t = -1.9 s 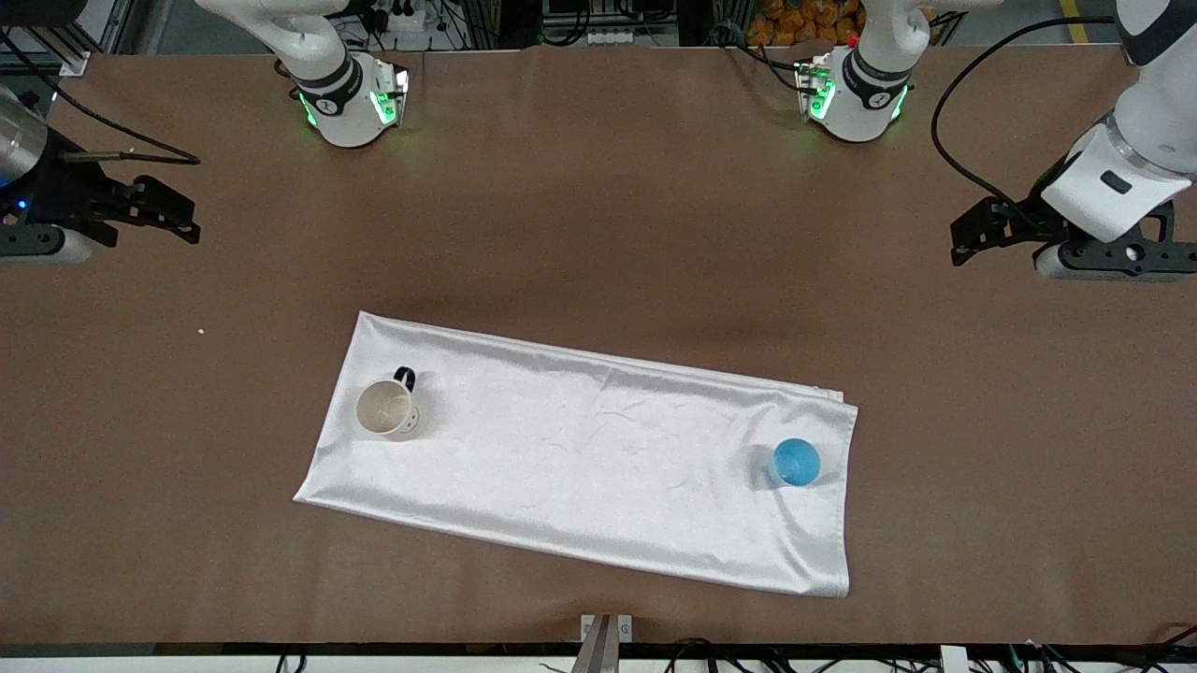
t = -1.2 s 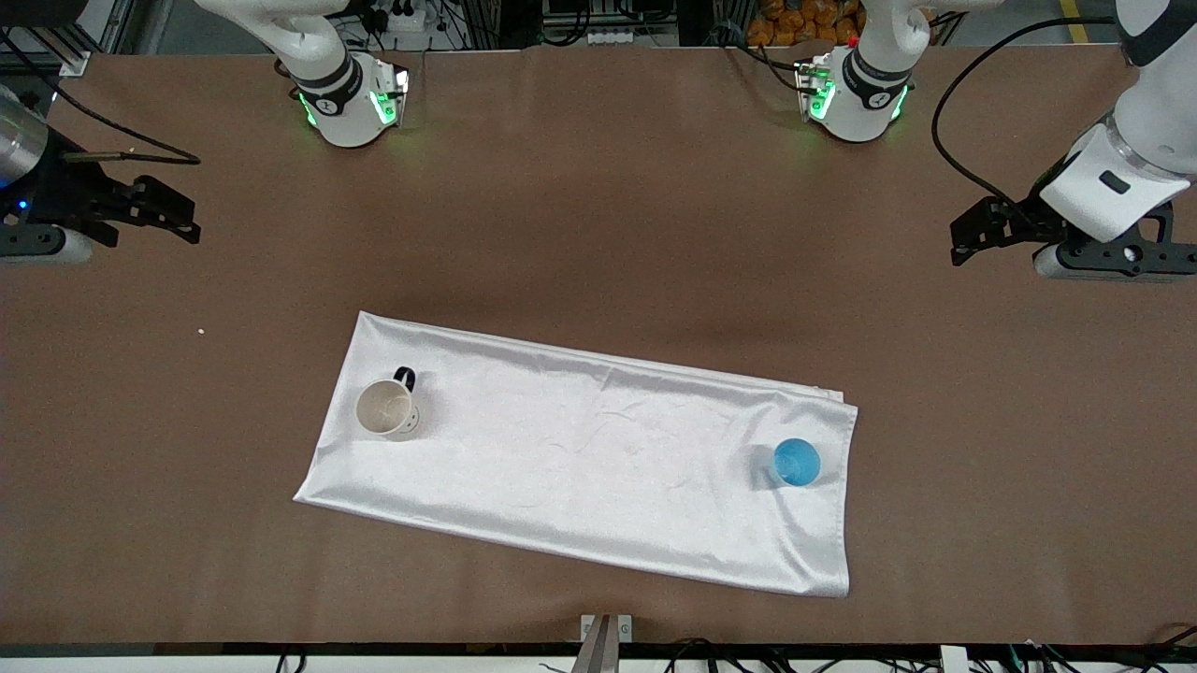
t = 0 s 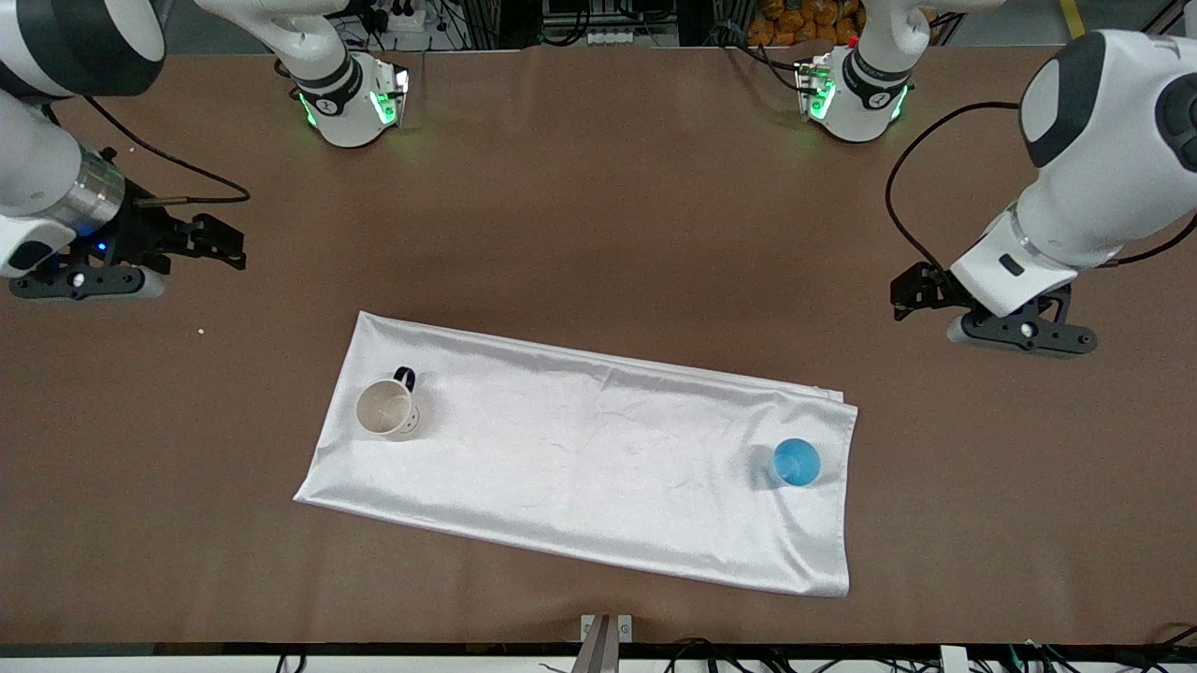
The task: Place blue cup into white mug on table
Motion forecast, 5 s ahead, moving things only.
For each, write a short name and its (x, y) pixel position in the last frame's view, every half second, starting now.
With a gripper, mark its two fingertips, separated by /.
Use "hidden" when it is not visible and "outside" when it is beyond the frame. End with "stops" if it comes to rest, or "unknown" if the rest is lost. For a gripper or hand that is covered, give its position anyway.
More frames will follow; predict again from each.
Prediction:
white mug with black handle: (387, 408) (387, 408) (387, 408) (387, 408) (387, 408) (387, 408) (387, 408) (390, 409) (393, 415) (399, 419) (431, 405)
blue cup: (795, 462) (795, 462) (795, 462) (795, 462) hidden hidden hidden hidden hidden (846, 456) (880, 403)
robot's left gripper: (898, 316)/(969, 327) (825, 374)/(889, 392) (780, 420)/(838, 440) (762, 440)/(813, 465) (744, 439)/(793, 466) (747, 439)/(791, 467) (763, 453)/(775, 461) (773, 463)/(775, 464) (794, 473)/(797, 474) (829, 446)/(832, 447) (856, 377)/(859, 379)
robot's right gripper: (172, 267)/(241, 263) (310, 284)/(371, 286) (362, 323)/(416, 327) (382, 345)/(431, 349) (383, 357)/(432, 357) (361, 371)/(411, 372) (363, 382)/(413, 382) (371, 387)/(421, 387) (385, 392)/(419, 391) (399, 393)/(410, 393) (415, 390)/(420, 390)

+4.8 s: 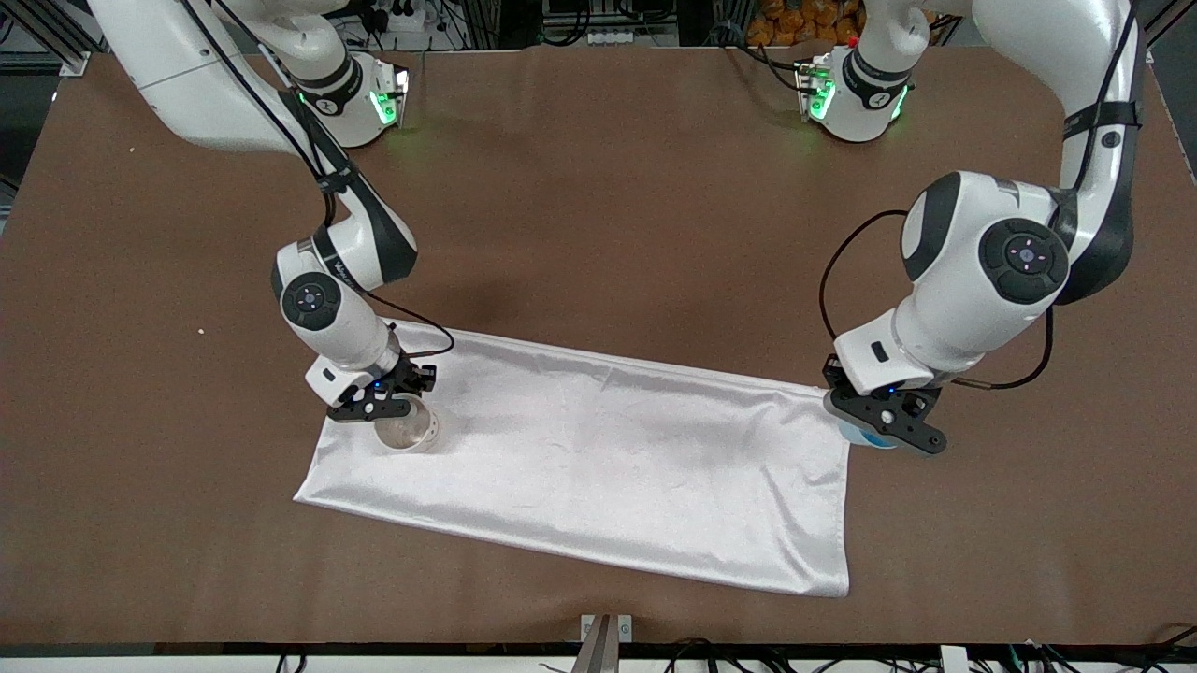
white mug with black handle: (406, 421) (469, 381) (531, 340) (588, 304) stops
blue cup: (868, 424) (898, 370) (928, 316) (951, 271) (949, 269) (947, 269) (934, 272) (873, 288) (754, 289) (660, 279) (617, 281)
robot's left gripper: (845, 411)/(848, 412) (875, 323)/(878, 324) (914, 278)/(917, 279) (920, 261)/(924, 262) (919, 259)/(922, 260) (918, 260)/(921, 261) (907, 262)/(910, 263) (847, 275)/(850, 276) (724, 285)/(727, 286) (629, 274)/(631, 274) (578, 282)/(580, 282)
robot's right gripper: (409, 393)/(416, 393) (440, 367)/(445, 367) (525, 318)/(530, 318) (595, 276)/(601, 276) (601, 281)/(605, 281) (597, 281)/(622, 286) (592, 268)/(641, 278) (520, 300)/(574, 307) (365, 382)/(421, 380) (279, 392)/(335, 390) (237, 340)/(298, 339)

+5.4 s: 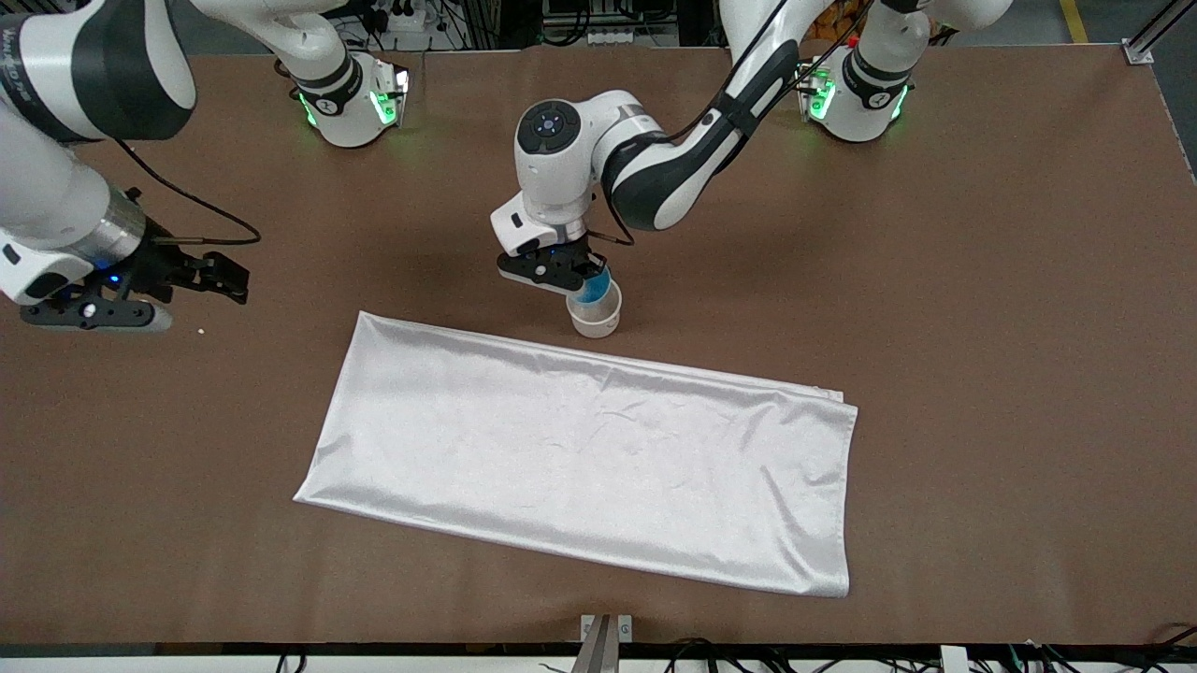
robot's left gripper: (564, 280)/(566, 281) (574, 292)/(576, 293) (570, 294)/(579, 297) (548, 289)/(590, 302) (571, 274)/(628, 285) (642, 218)/(707, 227) (757, 222)/(829, 236) (831, 239)/(904, 250) (873, 246)/(945, 251) (891, 254)/(963, 257) (896, 256)/(969, 259)
robot's right gripper: (172, 296)/(241, 297) (99, 285)/(176, 284) (99, 279)/(177, 276) (112, 268)/(187, 263) (100, 265)/(175, 262) (99, 263)/(173, 260) stops

